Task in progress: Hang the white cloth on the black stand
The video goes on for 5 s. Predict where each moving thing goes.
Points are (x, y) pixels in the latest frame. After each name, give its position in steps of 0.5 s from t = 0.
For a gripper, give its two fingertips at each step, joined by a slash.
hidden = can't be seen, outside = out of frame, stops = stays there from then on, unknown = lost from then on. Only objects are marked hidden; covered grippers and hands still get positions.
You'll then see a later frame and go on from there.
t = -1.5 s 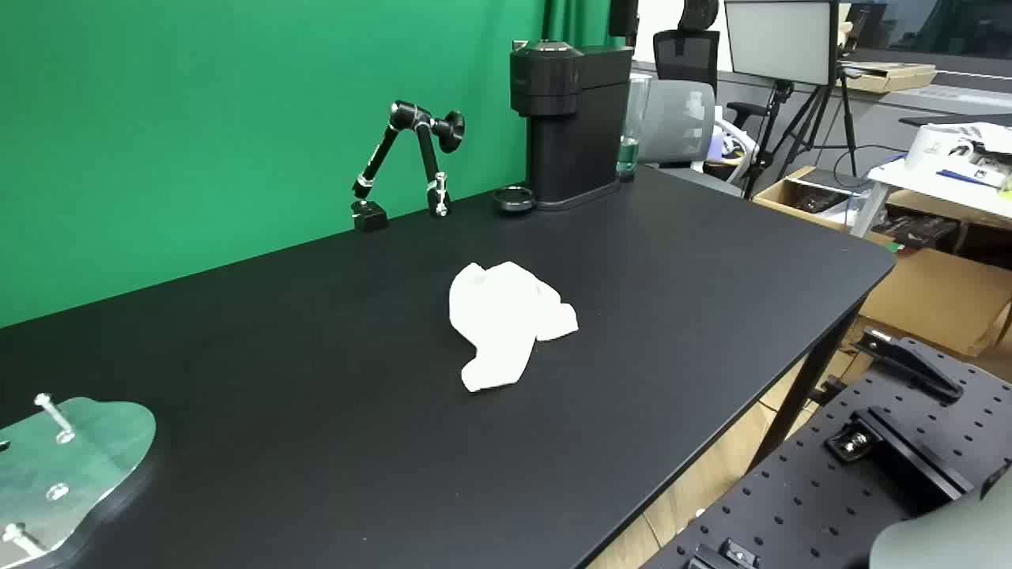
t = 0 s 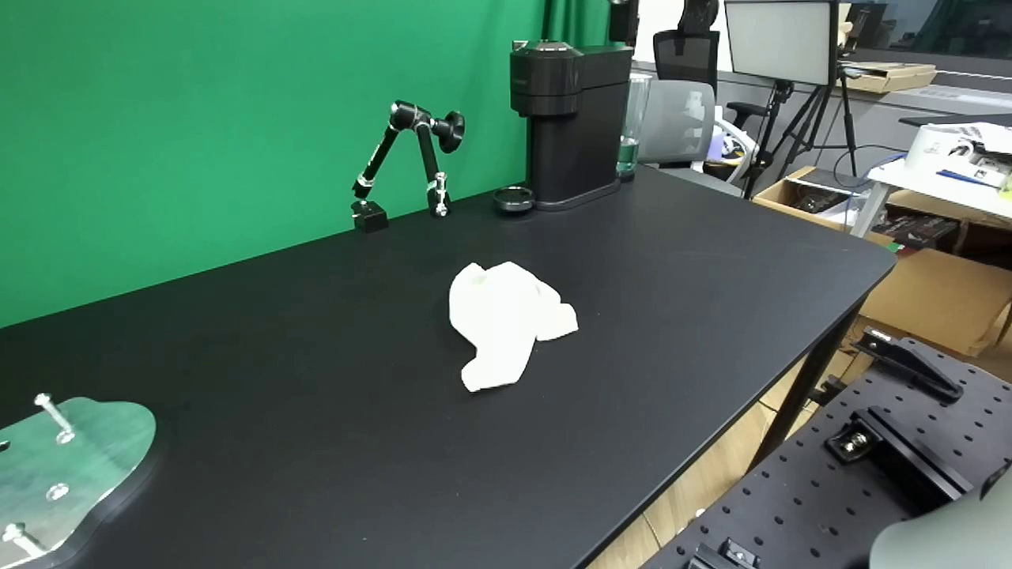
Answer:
black robot gripper: outside (604, 84)/(666, 65) (587, 120)/(644, 97) (567, 167)/(618, 139) (554, 195)/(604, 166) (542, 224)/(590, 192) (526, 253)/(570, 219) (509, 282)/(550, 246) (499, 292)/(522, 269) (498, 286)/(506, 277) (490, 255)/(494, 249)

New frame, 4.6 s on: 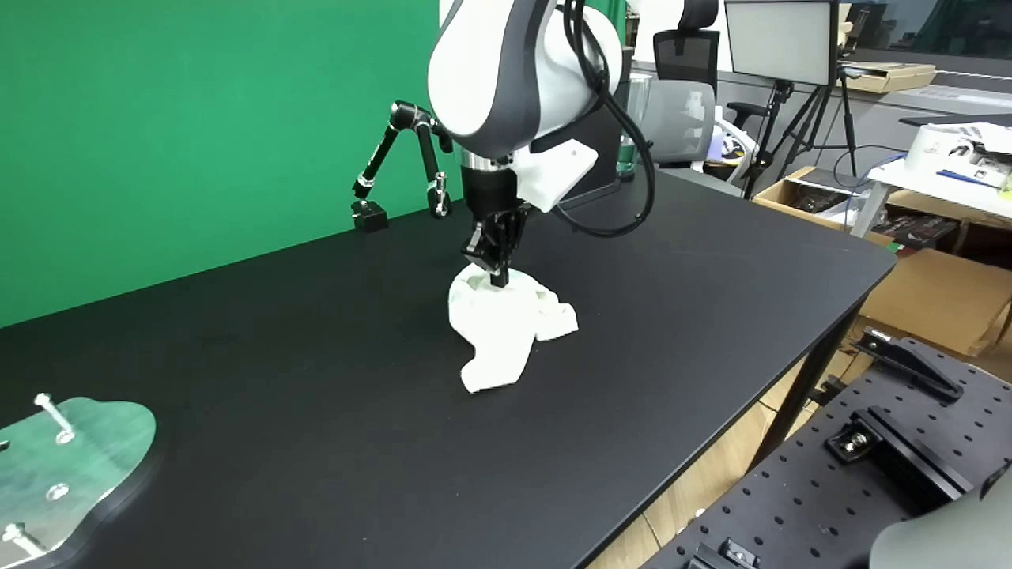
white cloth: (504, 322) (499, 312) (493, 302) (471, 259) (428, 217) (424, 197) (426, 180) (430, 168) (441, 179) (438, 198) (430, 212)
black robot gripper: (498, 284)/(503, 278) (488, 247)/(492, 242) (478, 210)/(481, 205) (451, 139)/(457, 137) (420, 89)/(426, 87) (433, 72)/(440, 70) (454, 60)/(461, 58) (481, 60)/(489, 58) (527, 112)/(535, 111) (552, 159)/(571, 155) (560, 179)/(593, 172)

